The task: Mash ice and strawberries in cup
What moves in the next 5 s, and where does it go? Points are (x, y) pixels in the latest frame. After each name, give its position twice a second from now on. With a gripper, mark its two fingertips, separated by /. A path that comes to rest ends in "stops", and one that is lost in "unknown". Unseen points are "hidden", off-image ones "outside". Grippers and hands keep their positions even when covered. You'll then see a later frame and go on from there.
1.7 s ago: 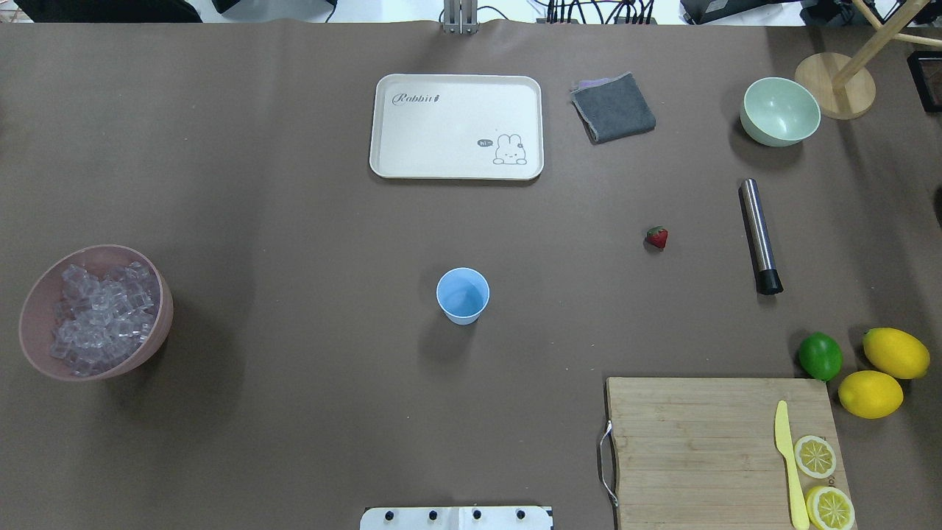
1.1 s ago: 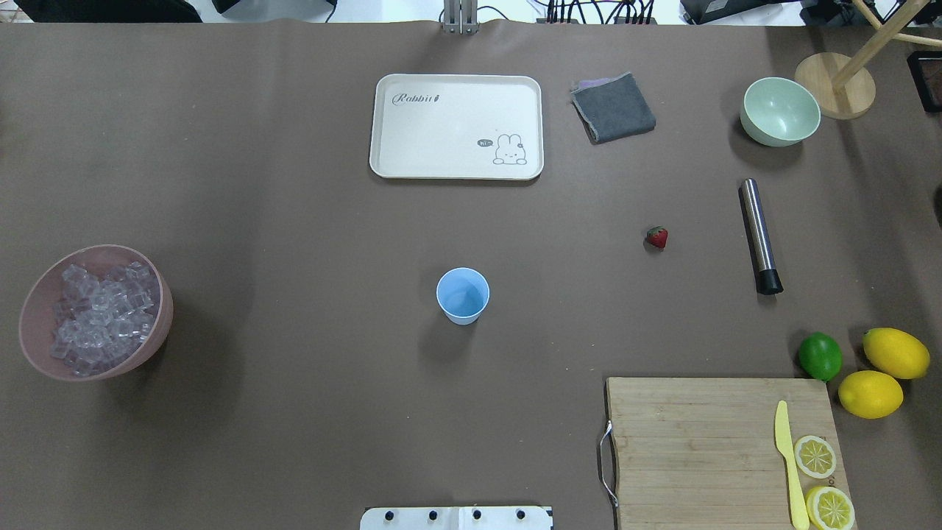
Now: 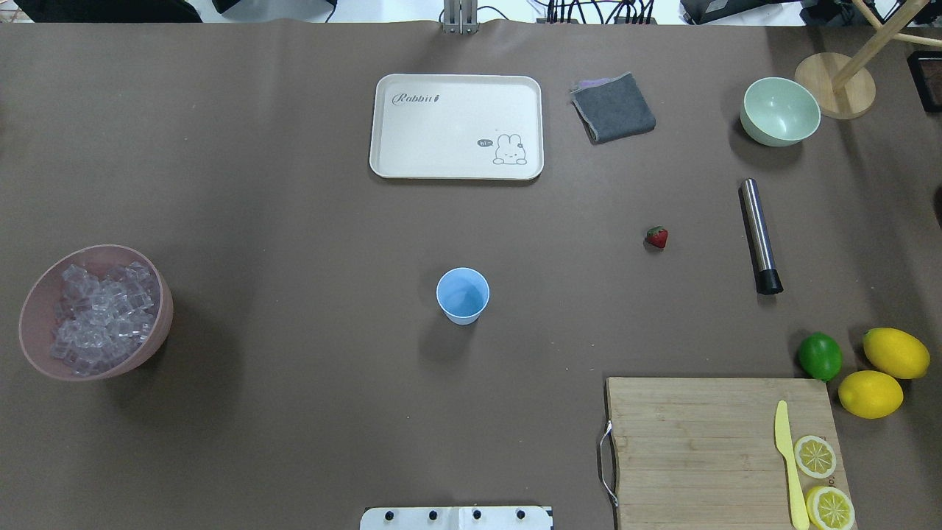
robot's left gripper: outside outside outside/(23, 188) (69, 255)/(123, 243) (68, 293)/(122, 278) (67, 305)/(118, 291) (72, 306)/(121, 294) (78, 306)/(123, 295) (86, 304)/(122, 295) (89, 303)/(119, 296) (97, 302)/(113, 298)

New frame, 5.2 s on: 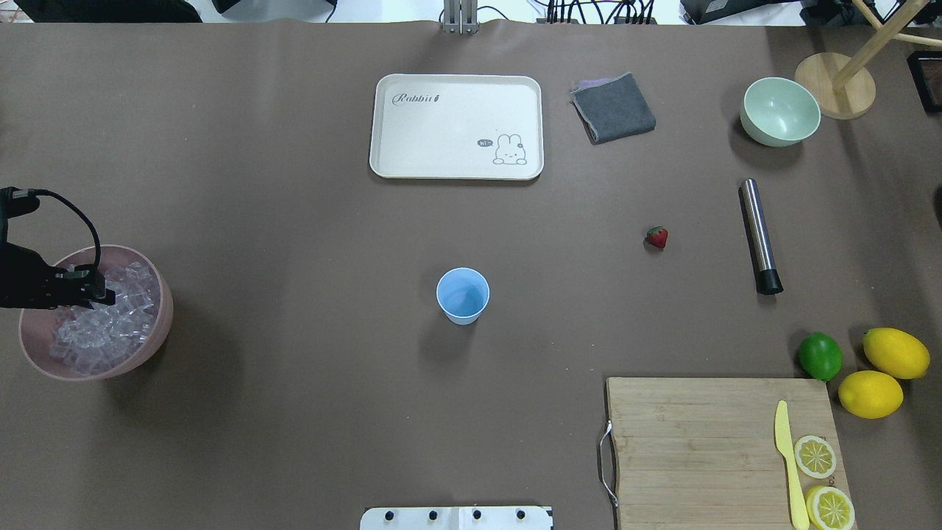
clear ice cube: (103, 302) (107, 299) (164, 253) (257, 226) (374, 258) (429, 278) (464, 291) (468, 302) (456, 306) stops
robot's left gripper: (98, 302)/(112, 298) (105, 300)/(117, 297) (160, 254)/(173, 251) (258, 223)/(272, 218) (372, 262)/(385, 257) (431, 293)/(445, 288) (446, 291)/(460, 287) (436, 296)/(471, 285) (419, 297)/(476, 279) (329, 282)/(387, 273) (215, 261)/(273, 262)

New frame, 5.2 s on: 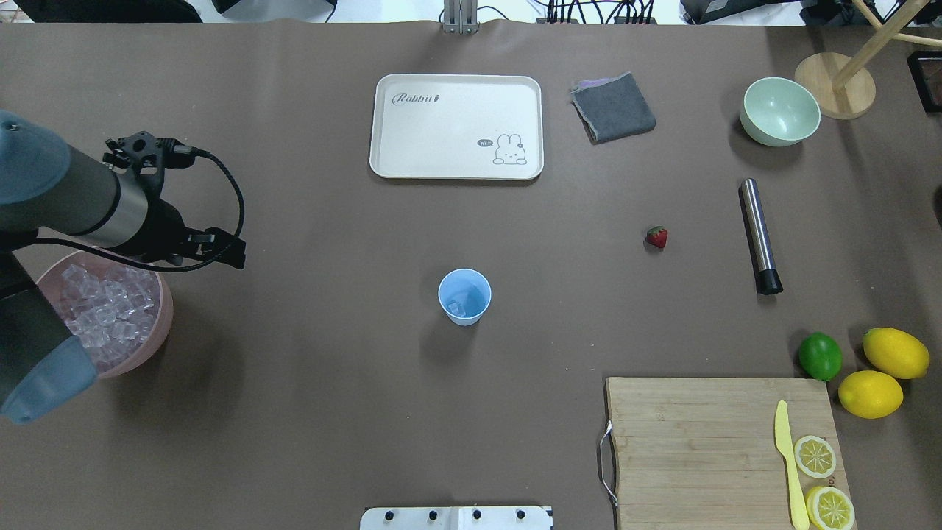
robot's left gripper: (182, 258)/(239, 262) (79, 268)/(131, 278) (30, 284)/(79, 295) (53, 291)/(99, 297) (94, 301)/(137, 307) (114, 309)/(149, 315) (113, 314)/(146, 319) (116, 318)/(138, 322) (114, 320)/(136, 324) (119, 323)/(137, 326) (121, 325)/(135, 327)

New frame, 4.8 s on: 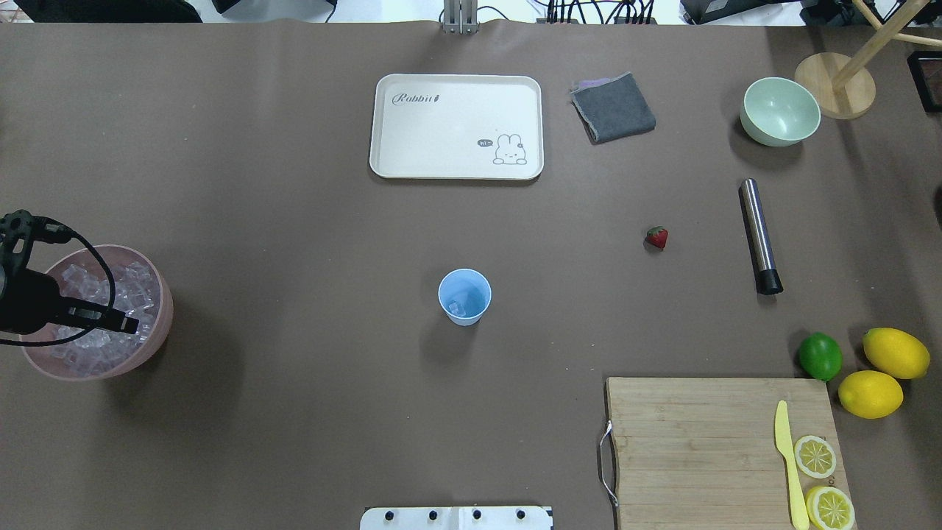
clear ice cube: (125, 331) (126, 333) (164, 301) (207, 266) (303, 257) (404, 268) (455, 283) (462, 295) (468, 302) stops
robot's left gripper: (121, 324)/(135, 326) (123, 325)/(136, 328) (119, 322)/(131, 324) (179, 270)/(193, 270) (298, 244)/(316, 242) (408, 265)/(426, 262) (447, 280)/(465, 277) (444, 283)/(470, 279) (385, 276)/(445, 271) (277, 262)/(336, 264) (158, 272)/(211, 281)

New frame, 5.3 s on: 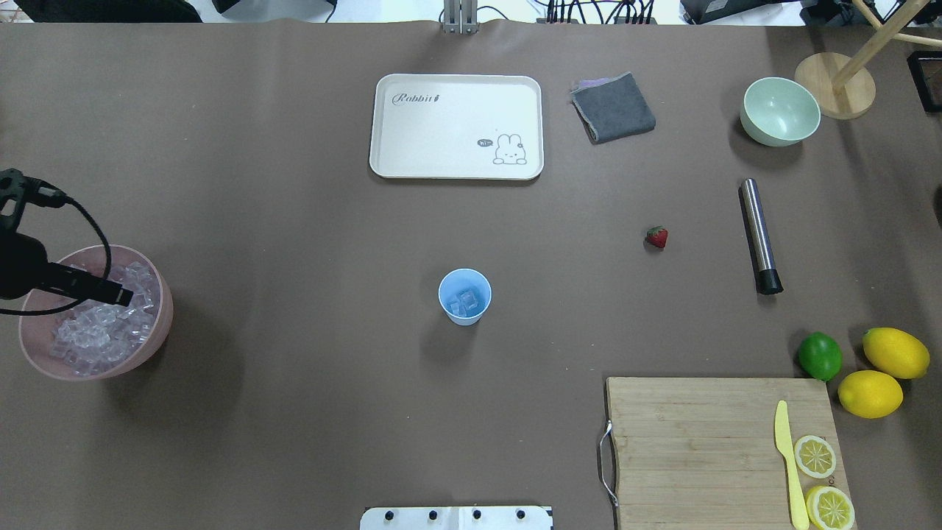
robot's left gripper: (80, 285)/(130, 298) (35, 294)/(82, 309) (39, 296)/(80, 312) (67, 307)/(97, 322) (69, 313)/(96, 328) (63, 319)/(85, 334) stops

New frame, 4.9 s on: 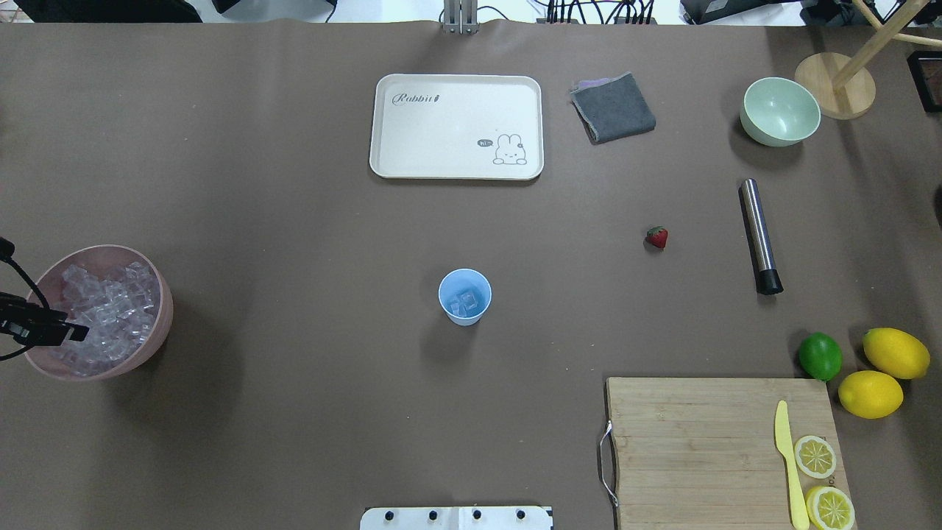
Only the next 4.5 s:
clear ice cube: (93, 339) (93, 339) (93, 339) (94, 340) (96, 342) (97, 342) (97, 342) (99, 346) (134, 296) (216, 239)
robot's left gripper: (63, 320)/(84, 333) (83, 312)/(103, 325) (91, 315)/(111, 327) (86, 321)/(105, 332) (85, 326)/(103, 335) (88, 326)/(104, 334) (93, 328)/(102, 333) (96, 331)/(104, 336) (125, 284)/(134, 287) (220, 231)/(231, 232)

